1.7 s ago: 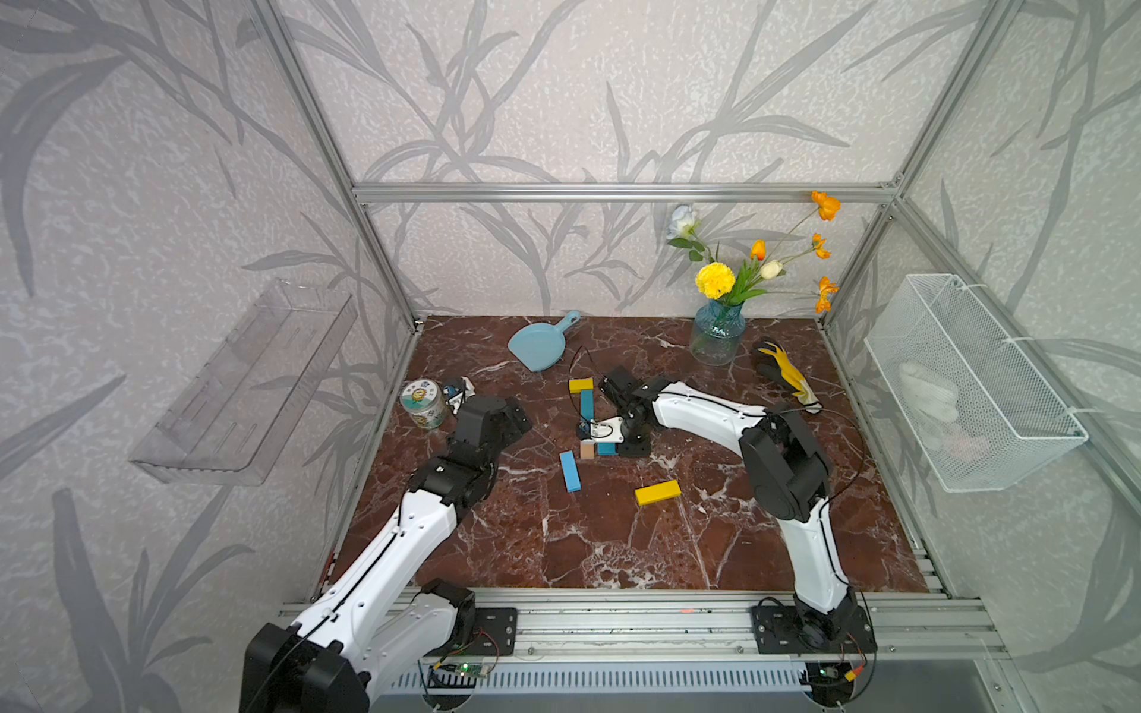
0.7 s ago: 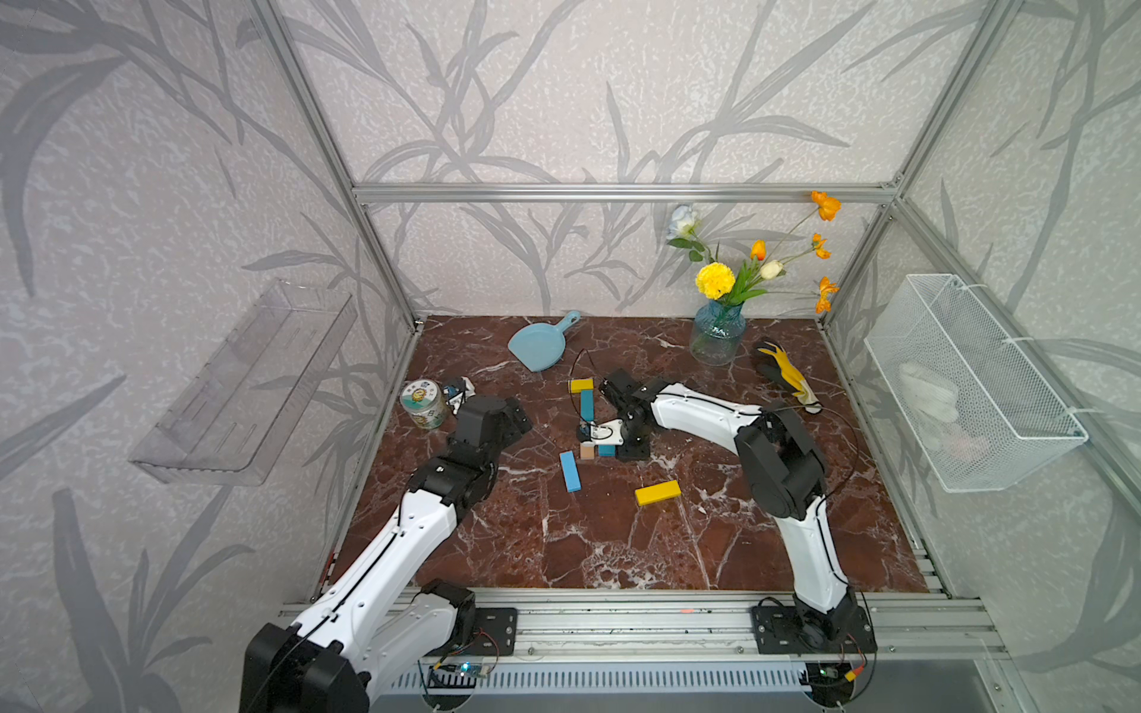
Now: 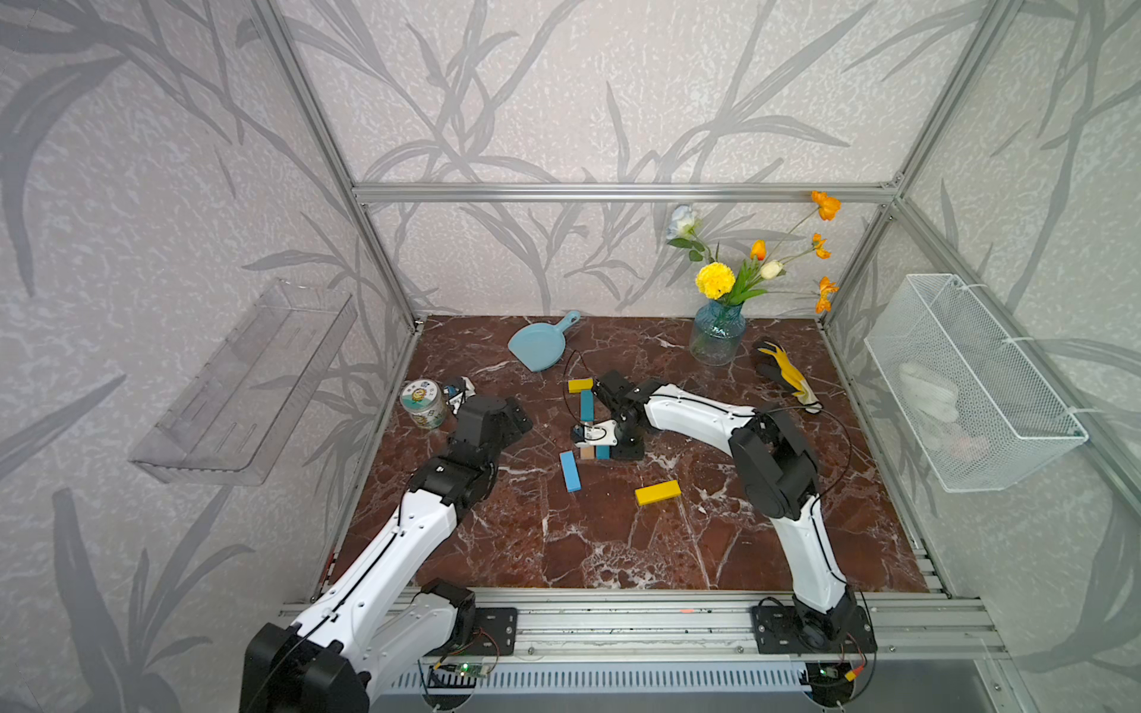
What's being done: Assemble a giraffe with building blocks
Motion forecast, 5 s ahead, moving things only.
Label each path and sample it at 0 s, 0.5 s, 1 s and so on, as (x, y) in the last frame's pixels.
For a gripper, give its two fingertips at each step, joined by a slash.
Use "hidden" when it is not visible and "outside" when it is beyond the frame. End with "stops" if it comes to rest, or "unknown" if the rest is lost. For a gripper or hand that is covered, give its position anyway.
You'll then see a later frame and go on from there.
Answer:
robot's left gripper: (479, 425)/(517, 403) (479, 425)/(517, 403) (479, 425)/(517, 403) (479, 425)/(517, 403) (479, 425)/(518, 403) (528, 432)/(562, 423) (560, 461)/(593, 460) (555, 468)/(587, 466) (560, 468)/(585, 466) (558, 473)/(573, 471) (553, 495)/(566, 494)
robot's right gripper: (618, 460)/(617, 444) (616, 459)/(616, 444) (616, 459)/(616, 444) (615, 461)/(614, 445) (614, 467)/(614, 424) (680, 447)/(715, 421) (689, 502)/(724, 484) stops

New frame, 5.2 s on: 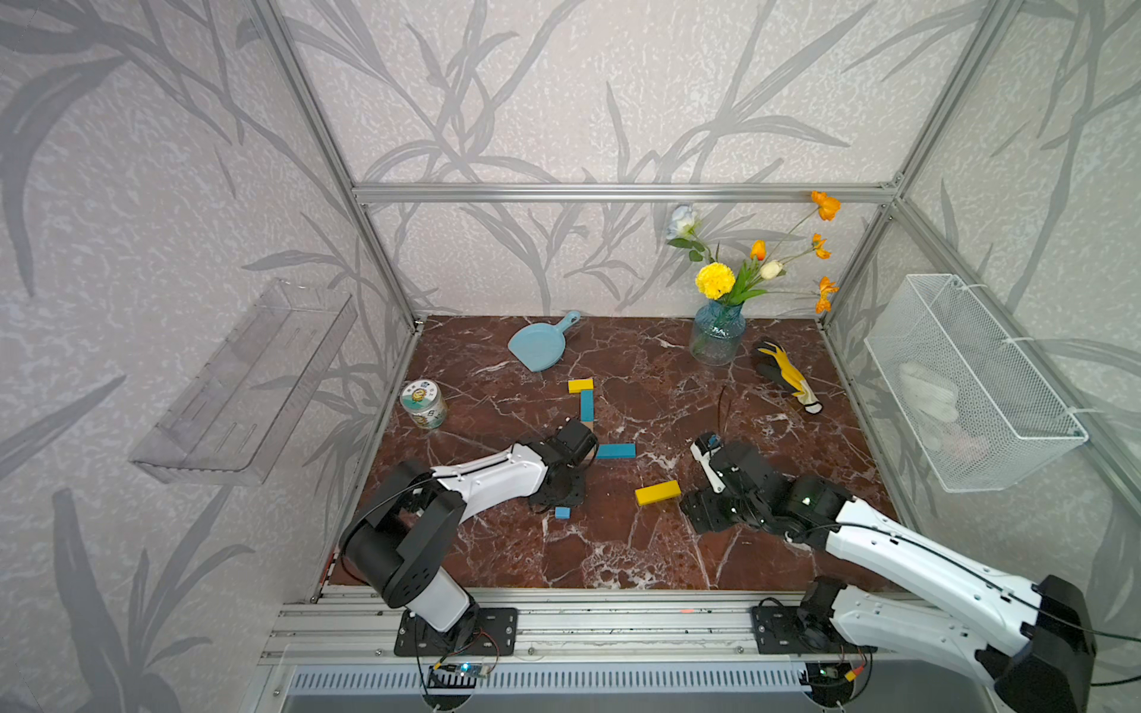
light blue block: (563, 497) (576, 485) (578, 483) stops
robot's left gripper: (559, 498)/(572, 498) (570, 484)/(583, 488) (572, 481)/(586, 485) (573, 480)/(587, 484) (577, 478)/(592, 483) (572, 476)/(598, 481) (546, 425)/(581, 424) stops
robot's right gripper: (682, 507)/(717, 491) (683, 506)/(718, 491) (683, 507)/(718, 491) (683, 507)/(718, 492) (683, 507)/(718, 492) (682, 509)/(717, 493) (666, 508)/(705, 518) (643, 496)/(672, 523) (631, 486)/(654, 513) (646, 476)/(666, 504) (646, 484)/(664, 509)

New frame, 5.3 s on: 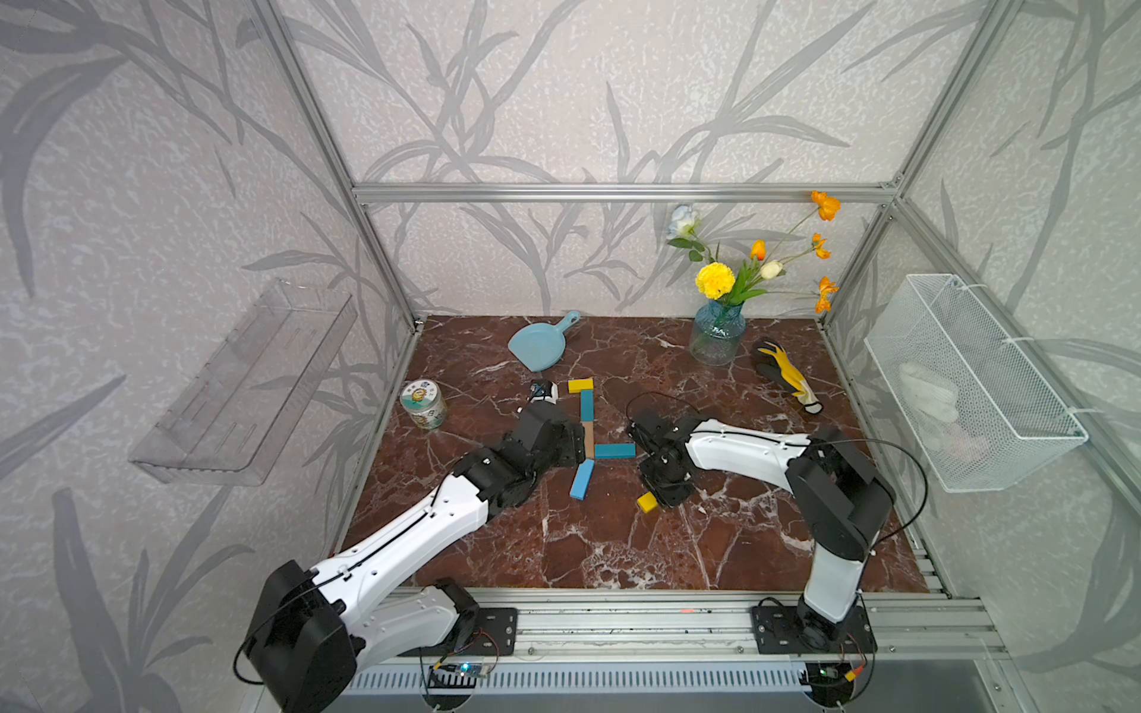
long yellow block: (658, 494) (663, 433) (636, 481) (637, 493) (637, 491) (638, 490) (640, 490) (639, 489) stops
robot's right gripper: (653, 491)/(662, 502) (657, 431)/(671, 433) (627, 492)/(639, 486) (633, 499)/(646, 492) (626, 499)/(653, 482) (636, 497)/(651, 487) stops

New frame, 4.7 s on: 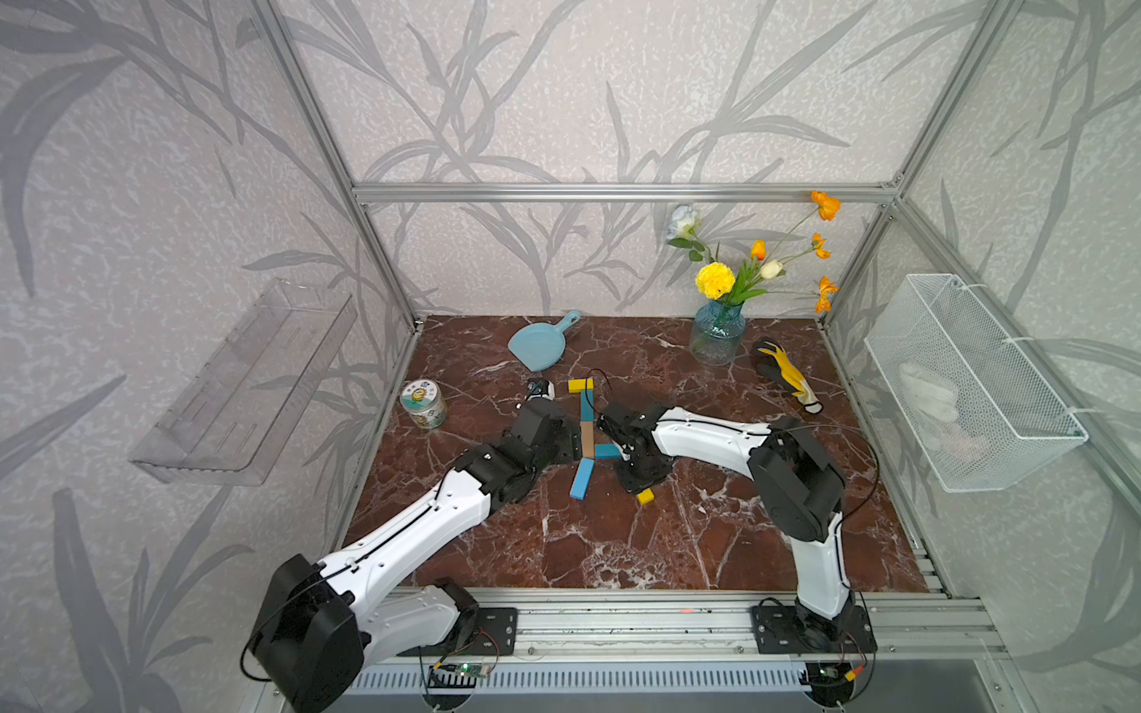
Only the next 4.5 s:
robot's left gripper: (544, 432)/(578, 430) (544, 432)/(578, 430) (544, 432)/(578, 430) (544, 432)/(578, 430) (531, 430)/(578, 426) (440, 443)/(487, 425) (437, 433)/(482, 423) (437, 418)/(482, 409) stops
robot's right gripper: (633, 489)/(646, 484) (633, 488)/(646, 483) (634, 487)/(646, 482) (633, 487)/(647, 481) (625, 479)/(664, 461) (728, 437)/(774, 428) (740, 418)/(785, 414) stops

